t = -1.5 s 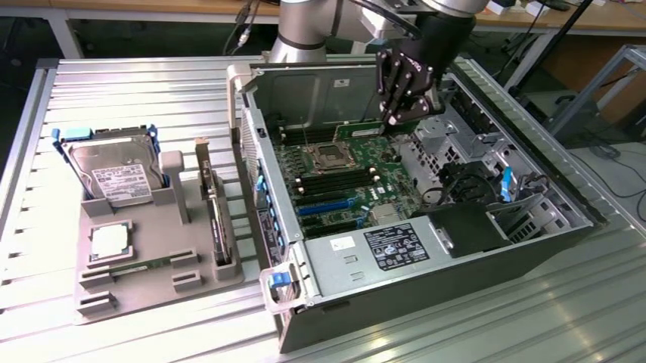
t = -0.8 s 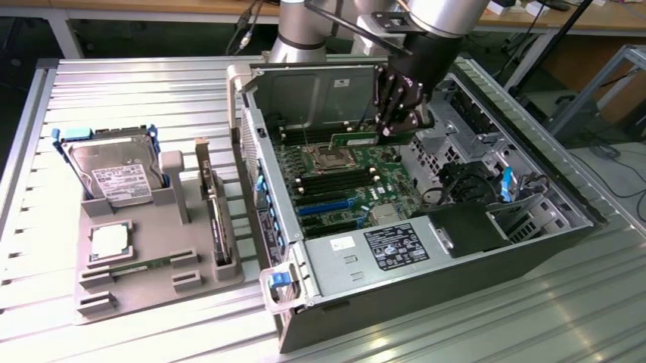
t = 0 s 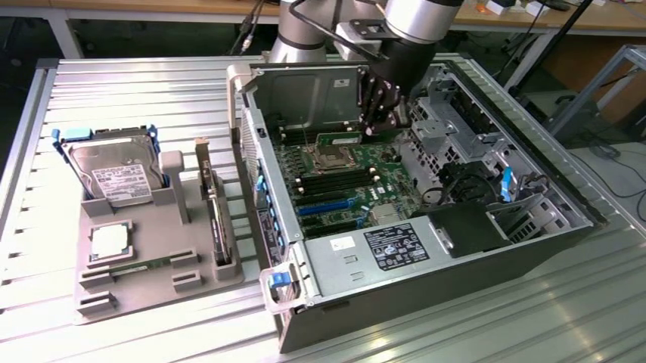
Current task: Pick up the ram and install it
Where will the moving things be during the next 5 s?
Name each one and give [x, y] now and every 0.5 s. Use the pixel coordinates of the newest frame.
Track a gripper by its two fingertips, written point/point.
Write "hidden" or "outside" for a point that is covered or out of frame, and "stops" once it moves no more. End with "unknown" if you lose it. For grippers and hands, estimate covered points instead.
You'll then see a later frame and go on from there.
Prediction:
green RAM stick: [355, 139] [353, 146] [350, 153] [347, 160] [344, 167] [342, 173] [341, 176] stops
gripper: [351, 157]/[352, 159] [346, 164]/[347, 166] [344, 170]/[345, 171] [342, 176]/[343, 177] [339, 183]/[340, 185] [339, 188]/[340, 189] [338, 192]/[338, 194] stops

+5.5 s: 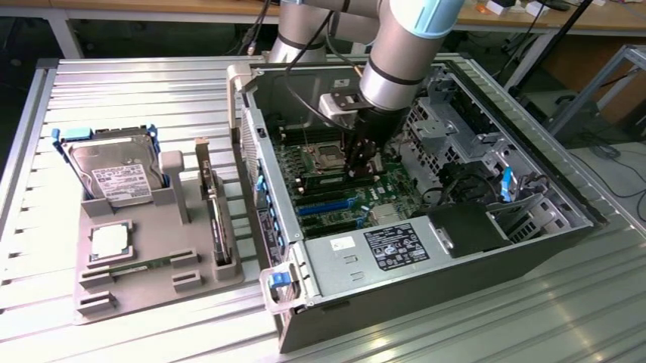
gripper: [337, 194]/[338, 196] [337, 195]/[338, 196] [337, 195]/[338, 197] [337, 195]/[338, 197] [337, 197]/[338, 198] [337, 196]/[338, 198] [337, 196]/[338, 198] [337, 196]/[338, 198] [337, 196]/[338, 198] [336, 190]/[341, 200] [339, 180]/[344, 191]

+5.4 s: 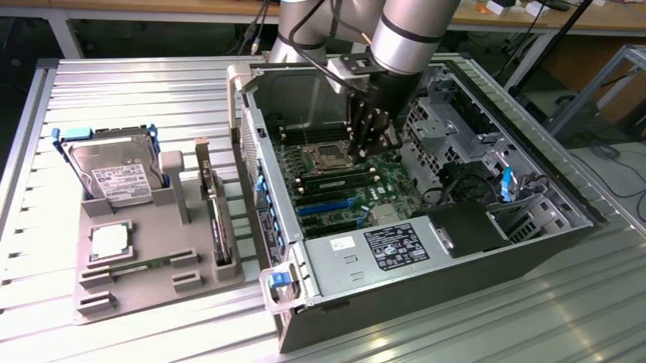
gripper: [342, 170]/[348, 180] [345, 174]/[345, 175] [345, 174]/[345, 175] [361, 172]/[361, 173] [368, 177]/[368, 177] [366, 182]/[366, 182] [365, 185]/[365, 186] [364, 187]/[364, 188] [364, 187]/[364, 187] [355, 183]/[355, 184] [336, 186]/[336, 186]

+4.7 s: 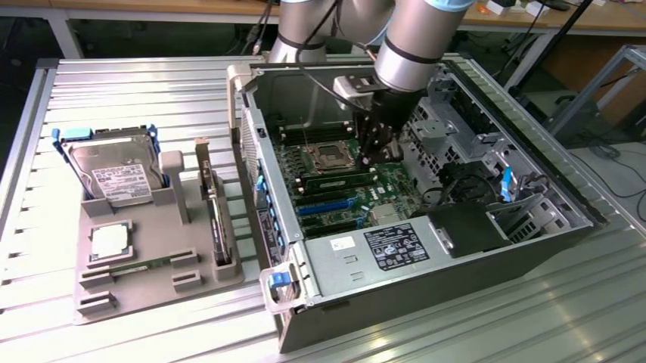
gripper: [350, 184]/[350, 184] [324, 188]/[324, 188] [308, 190]/[308, 190] [307, 194]/[307, 194] [301, 196]/[301, 196] [301, 197]/[301, 198] [301, 200]/[301, 200] [314, 194]/[314, 194] [335, 191]/[335, 191] [351, 189]/[351, 189] [368, 178]/[368, 178]

